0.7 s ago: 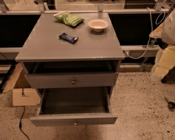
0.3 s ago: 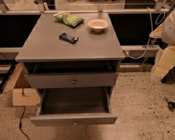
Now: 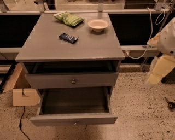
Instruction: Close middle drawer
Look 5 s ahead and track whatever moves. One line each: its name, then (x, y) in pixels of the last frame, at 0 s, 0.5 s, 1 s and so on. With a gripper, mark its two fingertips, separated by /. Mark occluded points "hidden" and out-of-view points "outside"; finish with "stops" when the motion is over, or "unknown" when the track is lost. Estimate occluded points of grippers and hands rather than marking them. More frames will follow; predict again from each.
grey wooden drawer with knob: (75, 107) (75, 107) (75, 107) (75, 107) (75, 107) (75, 107) (75, 107) (75, 107) (75, 107) (75, 105) (75, 103)
robot gripper: (148, 86)/(145, 81) (132, 101)/(129, 97) (124, 112)/(122, 109) (121, 120)/(118, 117) (117, 129)/(115, 126) (113, 129)/(111, 126) (110, 129)/(107, 125) (109, 129)/(107, 125) (107, 127)/(105, 123) (106, 125)/(103, 121) (104, 123)/(102, 120)

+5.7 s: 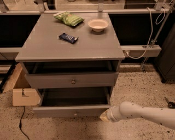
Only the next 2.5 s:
grey wooden drawer with knob: (75, 101) (75, 99) (75, 97) (75, 95) (75, 93) (76, 91)
robot gripper: (102, 119)/(100, 117) (99, 116)/(98, 113) (98, 110)/(97, 108) (97, 105)/(97, 103) (98, 102)/(97, 100) (98, 99)/(97, 96)

